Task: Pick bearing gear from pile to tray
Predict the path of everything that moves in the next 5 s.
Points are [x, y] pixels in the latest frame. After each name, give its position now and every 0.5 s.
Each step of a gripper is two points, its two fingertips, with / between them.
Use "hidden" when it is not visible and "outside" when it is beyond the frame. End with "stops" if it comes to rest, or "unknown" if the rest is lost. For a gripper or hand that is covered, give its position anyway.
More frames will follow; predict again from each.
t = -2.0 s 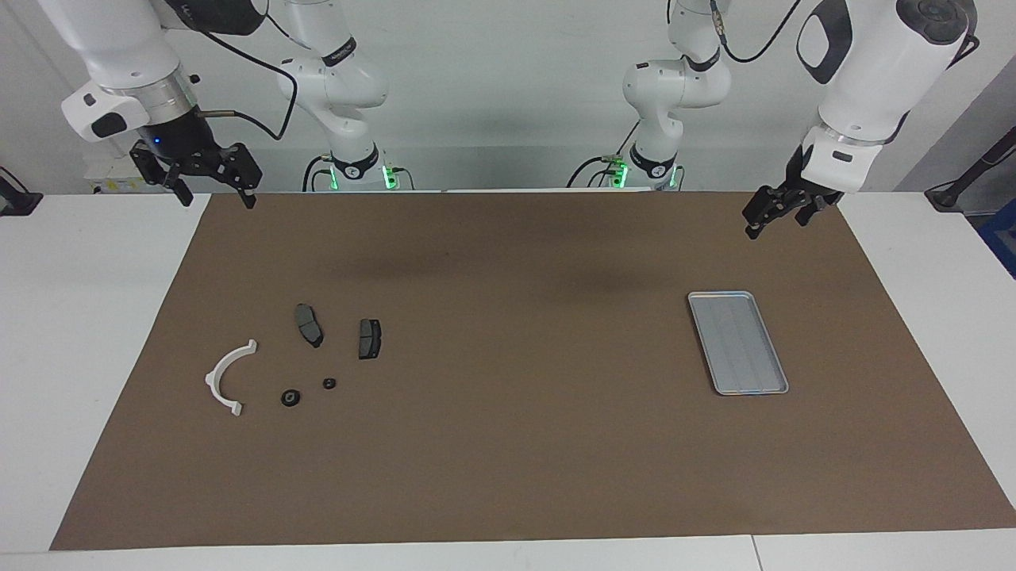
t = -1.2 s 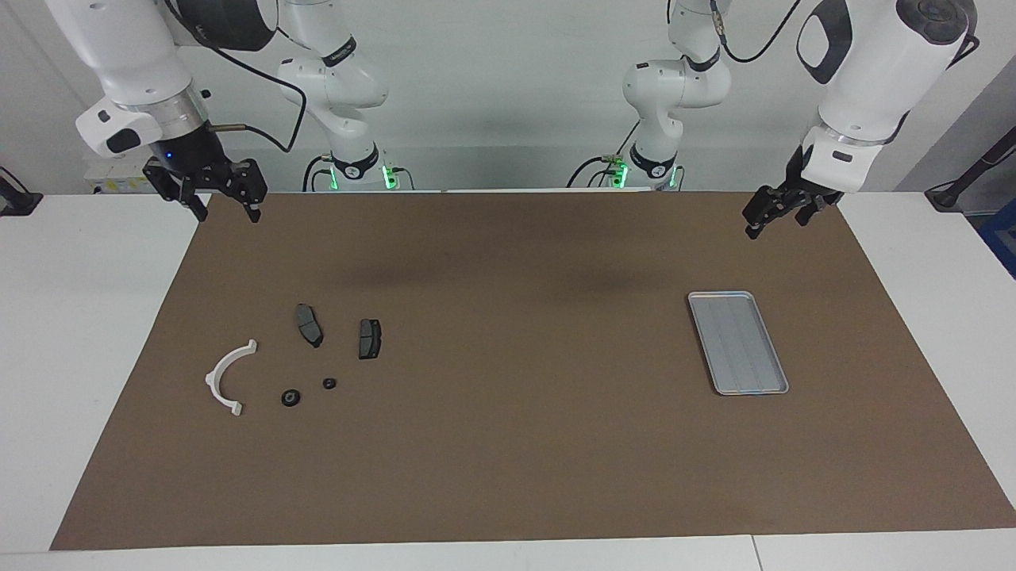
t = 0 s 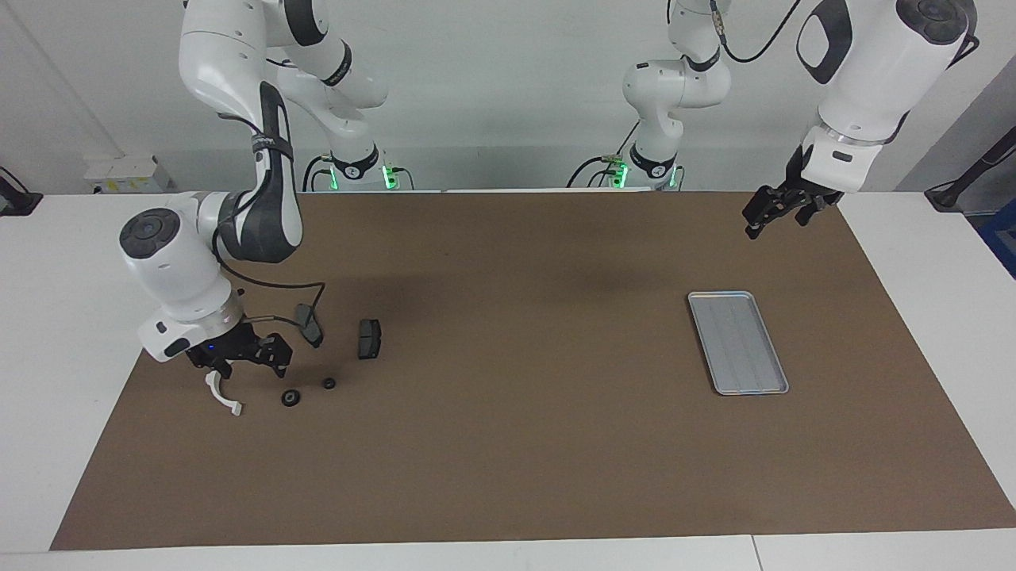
larger black bearing gear: [290, 397] [290, 397] [290, 397] [286, 396] [281, 395] [311, 373] [422, 329] [529, 314] [530, 338] [526, 343] [522, 344]
robot's right gripper: [230, 375]/[280, 374] [253, 396]/[301, 393] [262, 400]/[309, 397] [269, 399]/[303, 395] [274, 398]/[292, 396] [321, 362]/[340, 362] [504, 295]/[523, 295] [529, 329]/[546, 329] [525, 343]/[541, 342] [516, 343]/[533, 343] [500, 342]/[539, 342]

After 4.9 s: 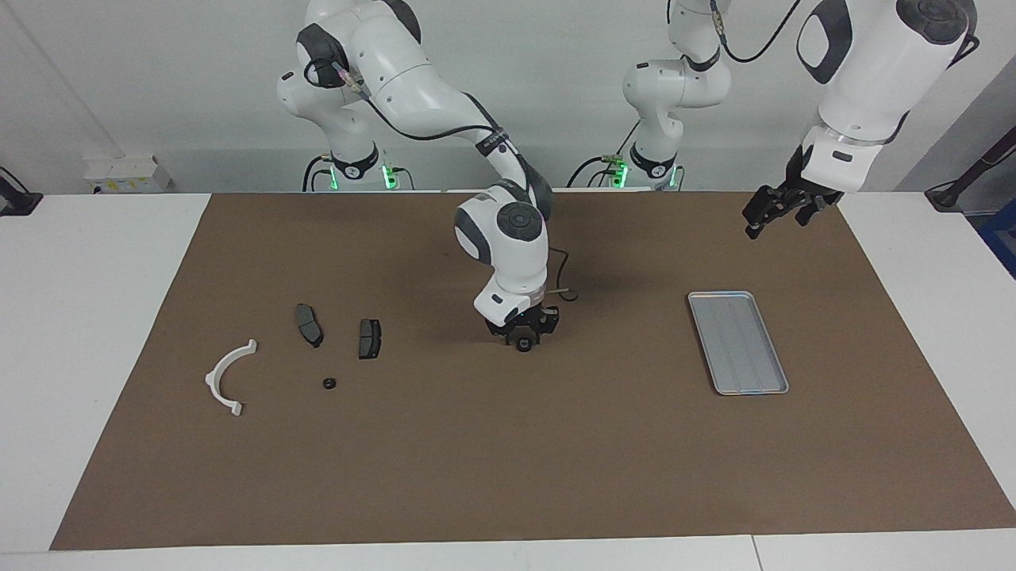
robot's left gripper: [755, 234]/[801, 221] [755, 234]/[801, 221] [755, 234]/[801, 221] [755, 234]/[800, 222] [702, 251]/[746, 240] [589, 286]/[627, 269] [534, 334]/[566, 312] [515, 348]/[546, 324] [507, 356]/[538, 333] [515, 355]/[533, 341] [525, 350]/[536, 340]
robot's right gripper: [503, 341]/[542, 340] [418, 361]/[464, 360] [318, 379]/[366, 374] [295, 383]/[342, 378] [302, 386]/[347, 381] [303, 395]/[347, 390] [314, 398]/[349, 394] [316, 395]/[349, 391] [313, 389]/[347, 384] [314, 387]/[347, 382] [323, 386]/[340, 384]

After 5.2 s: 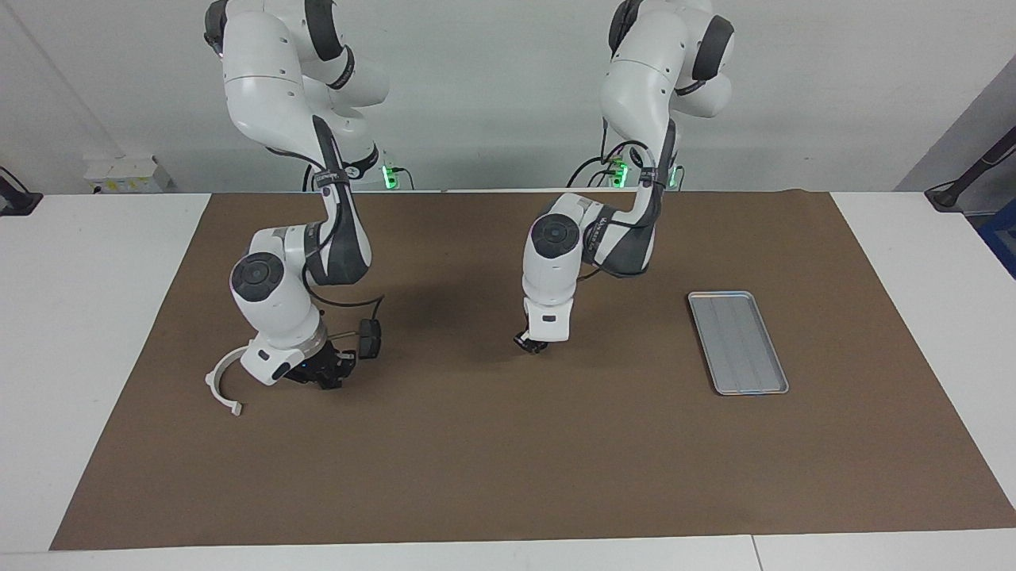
larger black bearing gear: [532, 346] [587, 325] [656, 317] [721, 309] stops
smaller black bearing gear: [329, 382] [324, 385] [425, 341] [522, 301] [550, 326] [543, 338] stops
robot's left gripper: [536, 351]/[547, 341] [591, 332]/[602, 322] [676, 317]/[688, 309] [721, 316]/[734, 311] [719, 317]/[732, 312] [716, 320]/[729, 315] [713, 321]/[726, 316] [711, 321]/[727, 315] [696, 329]/[717, 319] [589, 348]/[610, 333] [546, 373]/[567, 357]
robot's right gripper: [326, 386]/[338, 384] [318, 389]/[330, 387] [369, 349]/[383, 348] [520, 299]/[533, 299] [546, 331]/[557, 331] [539, 343]/[550, 343] [534, 347]/[545, 346] [521, 343]/[555, 342] [372, 365]/[423, 359] [241, 266]/[303, 265] [220, 239]/[280, 239]

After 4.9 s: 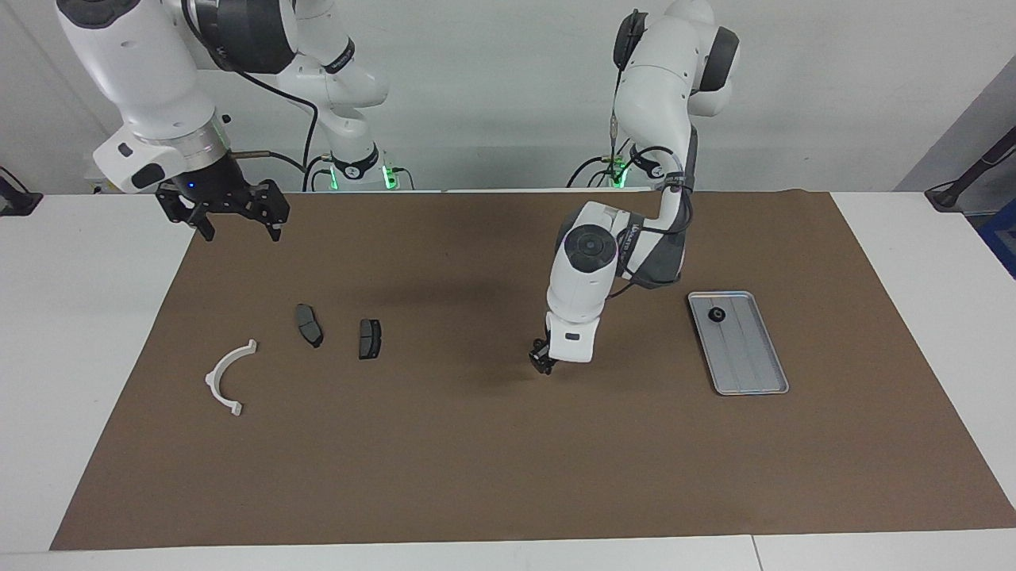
smaller black bearing gear: [538, 343] [538, 343] hidden hidden [535, 344] [531, 344] [600, 337] [708, 331] [738, 337] stops
robot's left gripper: [547, 372]/[567, 356] [539, 369]/[561, 353] [533, 359]/[554, 344] [527, 361]/[547, 347] [528, 356]/[548, 342] [531, 346]/[539, 341] [598, 342]/[607, 336] [728, 330]/[737, 327] [735, 341]/[744, 338] stops

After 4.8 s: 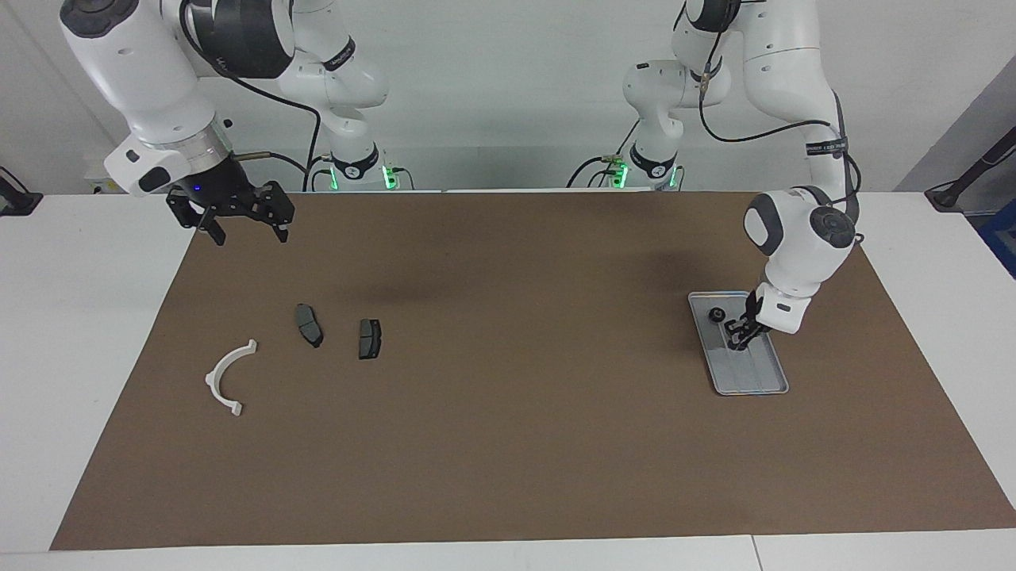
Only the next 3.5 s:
robot's left gripper: [735, 347]/[744, 344] [729, 349]/[753, 341] [763, 328]/[799, 314] [790, 252]/[829, 239] [787, 223]/[827, 212] [788, 235]/[828, 224] [793, 235]/[835, 225] [792, 233]/[837, 224]

